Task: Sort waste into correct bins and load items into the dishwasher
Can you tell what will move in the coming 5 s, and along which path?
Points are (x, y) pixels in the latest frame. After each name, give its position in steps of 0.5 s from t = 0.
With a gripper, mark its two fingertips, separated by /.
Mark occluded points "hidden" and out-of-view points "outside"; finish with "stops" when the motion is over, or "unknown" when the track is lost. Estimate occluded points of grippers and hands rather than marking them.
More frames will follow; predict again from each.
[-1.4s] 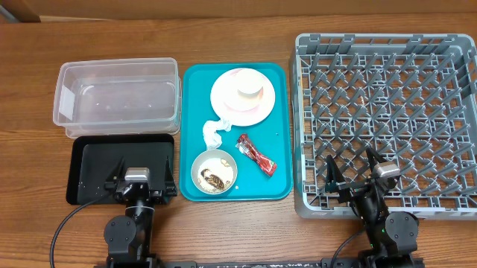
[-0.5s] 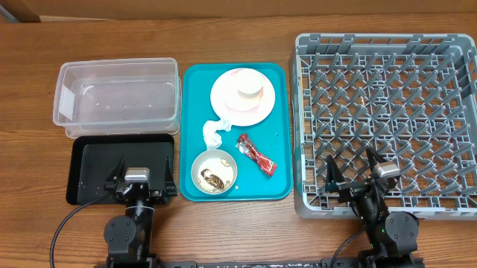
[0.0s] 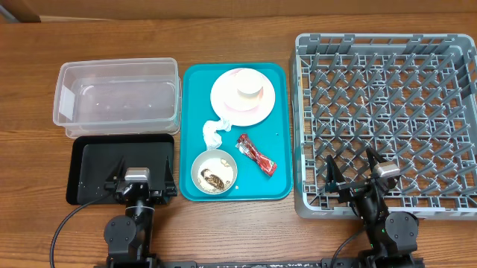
robot's left gripper: (126, 157)/(167, 157) (126, 157)/(167, 157) (126, 157)/(167, 157) (126, 157)/(167, 157) (126, 157)/(167, 157) (128, 156)/(169, 157) (130, 166)/(175, 177) (166, 154)/(201, 168) (191, 145)/(216, 165) (208, 162)/(211, 163) (227, 171)/(231, 172)

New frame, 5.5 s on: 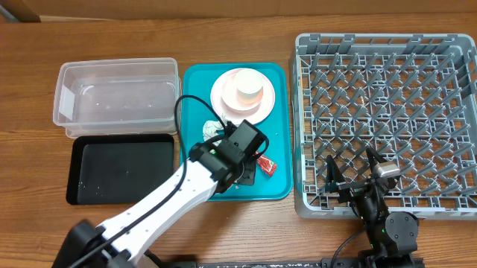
grey bowl: hidden hidden hidden (209, 162) (201, 153) (178, 150) (156, 147) (135, 160) (120, 164) (115, 157) (116, 152)
brown food scrap: hidden hidden hidden hidden hidden hidden (154, 155) (135, 167) (119, 172) (113, 168) hidden
white rice: hidden hidden hidden hidden hidden hidden (156, 150) (135, 164) (119, 169) (113, 166) (112, 167)
robot's left gripper: (233, 168)/(244, 169) (233, 172)/(240, 173) (234, 173)/(238, 174) (233, 171)/(233, 171) (220, 160)/(221, 160) (197, 148)/(197, 148) (175, 142)/(176, 142) (148, 150)/(148, 150) (127, 157)/(127, 157) (116, 145)/(116, 145) (117, 145)/(117, 144)

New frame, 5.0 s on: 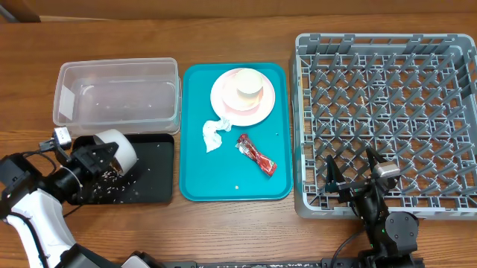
grey bowl: (116, 152) (123, 156) (127, 150) (130, 146) (124, 146) (115, 147) (126, 147) (168, 158) (210, 169) stops
brown food scrap: hidden (113, 184) (107, 191) stops
white rice: (112, 167) (119, 174) (125, 178) (128, 177) stops
robot's left gripper: (117, 145)/(117, 144) (122, 149)/(122, 149) (123, 144)/(123, 144) (123, 140)/(123, 140) (114, 142)/(114, 142) (102, 144)/(102, 144) (118, 142)/(118, 142) (193, 140)/(193, 140) (233, 168)/(233, 168) (229, 172)/(229, 172) (224, 173)/(230, 174)

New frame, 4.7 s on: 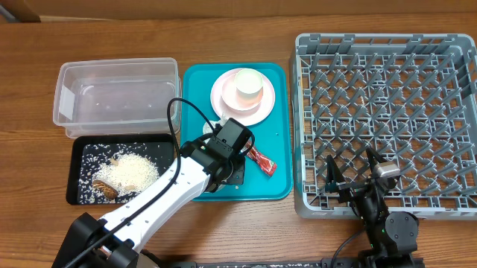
crumpled white napkin: (215, 134) hidden hidden hidden (217, 133) (222, 129) hidden hidden (124, 110) stops
robot's left gripper: (228, 172)/(228, 172) (218, 173)/(235, 174) (219, 145)/(238, 149) (199, 116)/(222, 121) (208, 129)/(227, 135) (216, 115)/(216, 115) (155, 83)/(157, 83) (110, 91)/(112, 90) (102, 94)/(111, 91) (112, 93)/(133, 85) (200, 107)/(211, 104)

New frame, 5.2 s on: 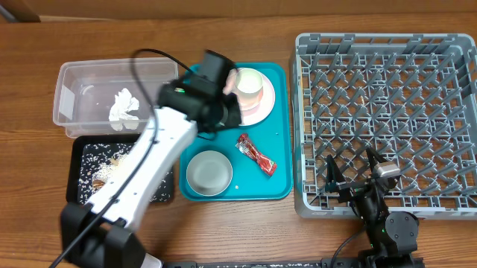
red wrapper: (256, 155) (256, 155) (256, 155) (256, 155) (257, 156) (257, 158) (258, 159) (244, 132) (200, 116) (155, 100) (148, 98)
robot's left gripper: (225, 122)/(236, 120) (252, 140)/(261, 137) (248, 147)/(265, 141) (254, 155)/(272, 150) (253, 159)/(268, 155) (255, 160)/(264, 157) (258, 160)/(258, 160) (242, 130)/(242, 130) (162, 102)/(162, 102) (127, 91)/(128, 90) (124, 101)/(139, 78)

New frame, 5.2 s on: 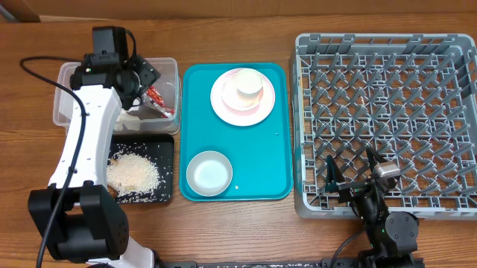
white cup: (249, 84) (249, 84) (249, 84) (249, 84) (249, 84) (249, 85) (249, 83) (248, 63) (218, 39) (277, 72) (284, 75)
robot's left gripper: (136, 92)/(154, 73) (191, 106)/(209, 95) (225, 98)/(245, 93) (212, 78)/(234, 72) (224, 84)/(244, 78) (234, 91)/(245, 87) (239, 89)/(240, 89) (234, 66)/(234, 66) (209, 46)/(209, 46) (268, 74)/(268, 74) (276, 79)/(276, 79)
robot's right gripper: (330, 156)/(366, 148) (330, 156)/(367, 148) (327, 157)/(363, 147) (338, 157)/(379, 144) (338, 140)/(380, 131) (338, 139)/(379, 132) (336, 142)/(376, 135) (325, 146)/(362, 131) (301, 146)/(321, 116) (287, 127)/(292, 105) (293, 121)/(298, 99)

